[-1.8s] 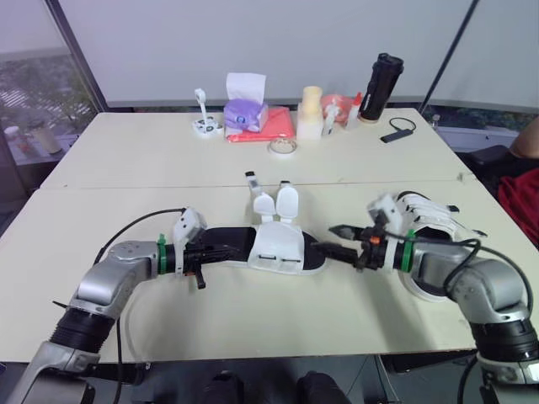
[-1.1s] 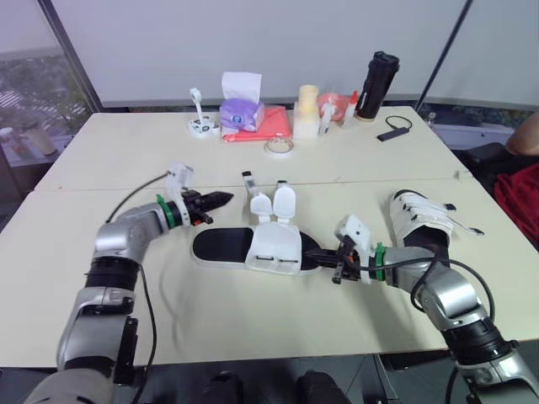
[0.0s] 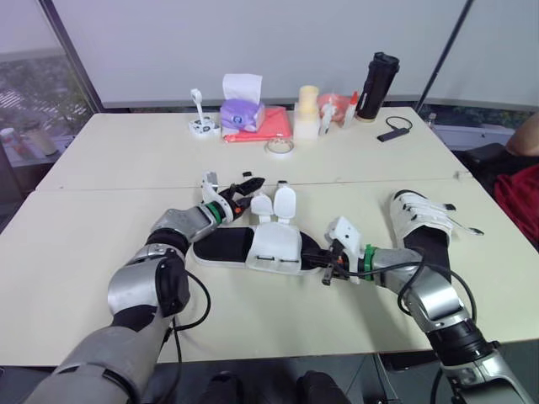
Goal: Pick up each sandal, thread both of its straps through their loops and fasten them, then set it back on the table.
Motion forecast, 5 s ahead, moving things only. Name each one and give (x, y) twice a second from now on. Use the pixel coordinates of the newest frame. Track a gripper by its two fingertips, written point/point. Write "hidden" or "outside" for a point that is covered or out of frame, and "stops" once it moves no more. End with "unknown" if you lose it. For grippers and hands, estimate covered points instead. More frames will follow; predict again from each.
left gripper: (265, 179)/(254, 197) (258, 181)/(256, 183) (261, 185)/(259, 187) (265, 189)/(263, 191) (263, 193)/(262, 195) (262, 181)/(260, 194) (237, 157)/(246, 187) (246, 193)/(248, 201) (273, 209)/(271, 211) (275, 200)/(273, 202) (272, 192)/(269, 194)
right gripper: (301, 255)/(302, 258) (300, 254)/(301, 258) (301, 253)/(302, 256) (303, 252)/(304, 255) (303, 250)/(304, 254) (302, 248)/(303, 251) (300, 245)/(300, 248) (296, 245)/(297, 248) stops

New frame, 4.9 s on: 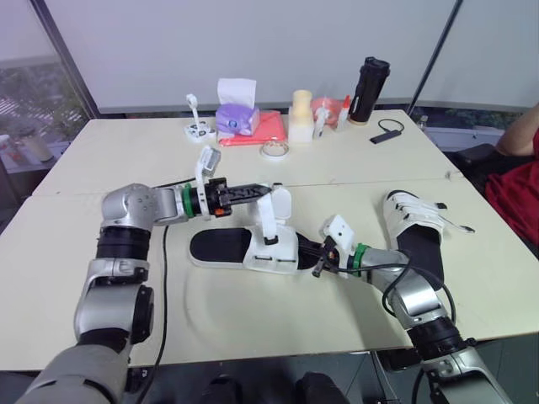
left gripper: (272, 189)/(269, 191) (272, 204)/(269, 205) (272, 203)/(269, 204) (271, 203)/(268, 204) (270, 215)/(268, 216) (270, 229)/(267, 229) (265, 250)/(261, 244) (255, 282)/(247, 264) (263, 289)/(253, 268) (272, 290)/(263, 273) (274, 290)/(269, 283)
right gripper: (295, 245)/(296, 248) (294, 245)/(295, 248) (294, 245)/(295, 248) (293, 245)/(294, 248) (293, 245)/(294, 248) (293, 244)/(294, 248) (293, 244)/(294, 247) (295, 243)/(295, 247) (295, 253)/(296, 257) (295, 261)/(296, 264) (294, 260)/(295, 263)

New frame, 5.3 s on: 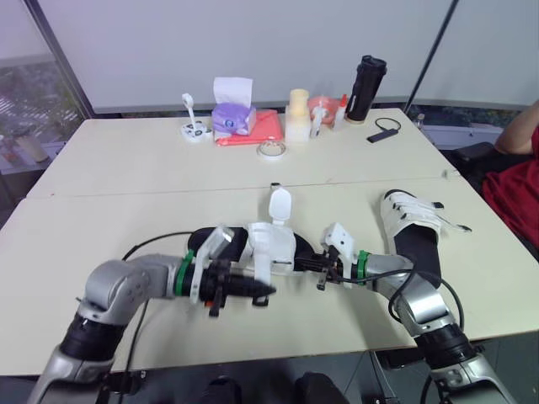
white sandal with black insole: (253, 246) (256, 241) (259, 237) (259, 237) (259, 237) (259, 237) (263, 231) stops
left gripper: (276, 290)/(273, 289) (282, 246)/(279, 247) (288, 202)/(285, 205) (263, 173)/(260, 175) (263, 200)/(260, 199) (273, 194)/(270, 194) (280, 166)/(278, 167) (285, 175)/(282, 176) (284, 171)/(282, 172) stops

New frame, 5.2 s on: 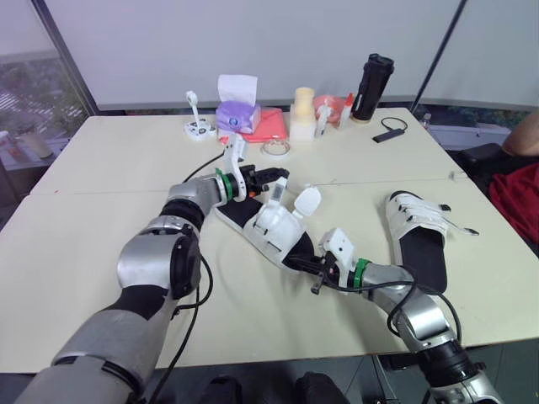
white sandal with black insole: (266, 229) (267, 229) (267, 229) (270, 232) (272, 249) (273, 261) stops
left gripper: (288, 172)/(286, 173) (293, 188)/(290, 189) (270, 182)/(268, 182) (272, 230)/(270, 228) (279, 242)/(277, 241) (282, 253)/(279, 252) (277, 247)/(274, 247) (276, 197)/(274, 198) (299, 214)/(296, 214) (311, 213)/(308, 213) (319, 191)/(317, 192)
right gripper: (288, 258)/(289, 261) (287, 259)/(288, 263) (290, 260)/(290, 263) (301, 262)/(302, 265) (311, 264)/(312, 267) (319, 265)/(319, 268) (321, 267)/(321, 270) (312, 283)/(313, 286) (313, 282)/(314, 285) (320, 278)/(321, 281) (318, 278)/(319, 280)

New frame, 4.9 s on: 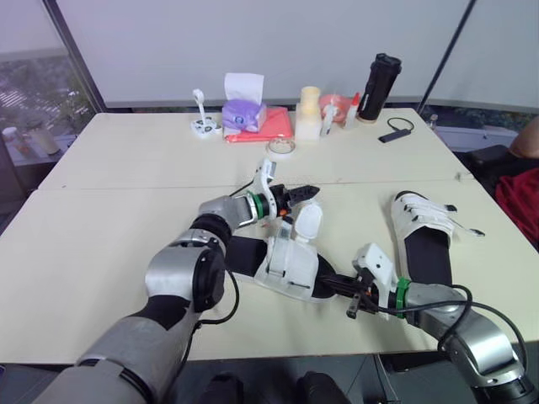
left gripper: (320, 189)/(318, 190) (316, 193)/(314, 194) (312, 182)/(309, 182) (316, 201)/(313, 202) (327, 215)/(323, 215) (321, 213)/(319, 214) (316, 231)/(313, 235) (301, 223)/(299, 226) (291, 204)/(286, 226) (283, 184)/(284, 198) (306, 202)/(304, 204)

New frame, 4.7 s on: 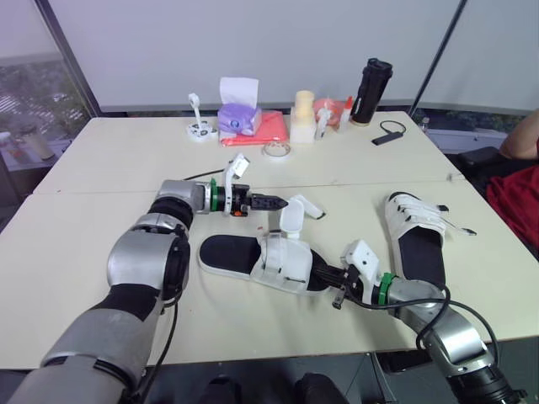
left gripper: (289, 203)/(286, 204) (318, 202)/(315, 204) (316, 189)/(314, 191) (315, 177)/(312, 179) (310, 199)/(307, 202) (301, 245)/(299, 248) (291, 208)/(287, 245) (253, 274)/(249, 266) (263, 297)/(257, 270) (272, 307)/(264, 275) (277, 301)/(269, 279)

